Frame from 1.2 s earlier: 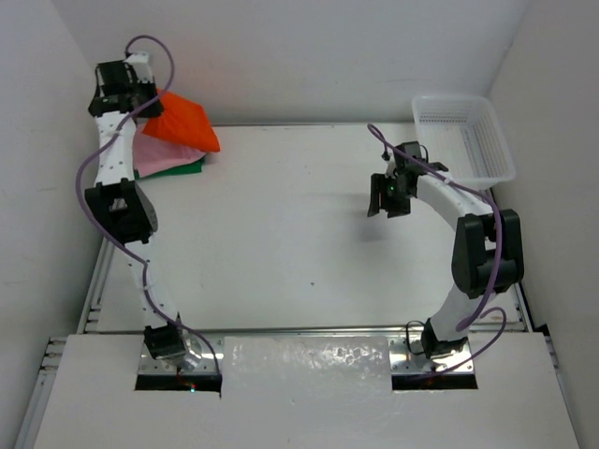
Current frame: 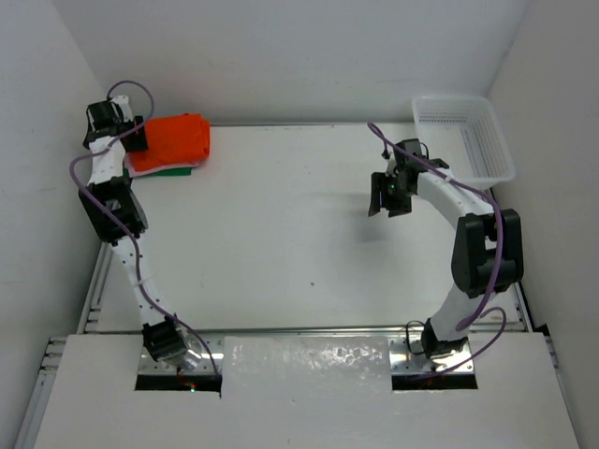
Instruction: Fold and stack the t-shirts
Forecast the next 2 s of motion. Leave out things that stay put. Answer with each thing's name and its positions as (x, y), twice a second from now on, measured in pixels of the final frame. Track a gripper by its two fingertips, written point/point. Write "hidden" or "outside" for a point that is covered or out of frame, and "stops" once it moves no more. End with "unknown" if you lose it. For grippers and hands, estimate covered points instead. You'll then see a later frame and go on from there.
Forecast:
robot's left gripper: (124, 146)/(145, 145) (156, 115)/(173, 118) (188, 155)/(199, 158) (178, 134)/(197, 139) (166, 268)/(184, 272)
robot's right gripper: (371, 214)/(388, 215) (370, 214)/(388, 214) (371, 216)/(388, 217) (375, 221)/(398, 222) (388, 249)/(417, 252)

